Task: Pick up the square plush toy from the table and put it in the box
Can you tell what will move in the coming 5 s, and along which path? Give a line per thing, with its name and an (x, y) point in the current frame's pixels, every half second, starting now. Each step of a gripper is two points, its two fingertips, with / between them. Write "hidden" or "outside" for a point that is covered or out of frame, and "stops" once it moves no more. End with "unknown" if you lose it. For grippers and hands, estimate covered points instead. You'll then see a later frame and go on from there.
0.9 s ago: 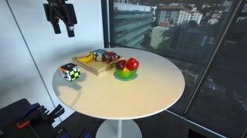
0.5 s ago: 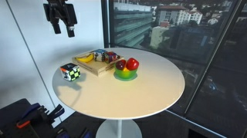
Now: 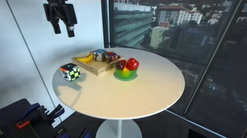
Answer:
gripper: (71, 38)/(59, 34) (71, 38)/(59, 34) (71, 40)/(59, 36) (73, 46)/(59, 43) (71, 51)/(57, 48) (71, 57)/(58, 55) (71, 64)/(60, 61) (72, 68)/(62, 65) (74, 70)/(63, 67) (74, 71)/(63, 68) (73, 73)/(67, 71)

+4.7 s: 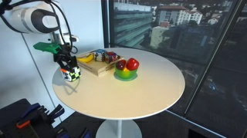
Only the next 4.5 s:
checkered black and white plush cube: (71, 73) (71, 68) (72, 63) (78, 60) (85, 58) (91, 58) (92, 59) (95, 61) stops
gripper: (73, 73)/(63, 70) (72, 73)/(68, 71) (73, 66)/(73, 66) (86, 50)/(86, 50) (97, 47)/(96, 46) (100, 47)/(94, 45) (87, 44)/(79, 42) (77, 37)/(68, 36) (71, 29)/(61, 28) (70, 23)/(60, 23)

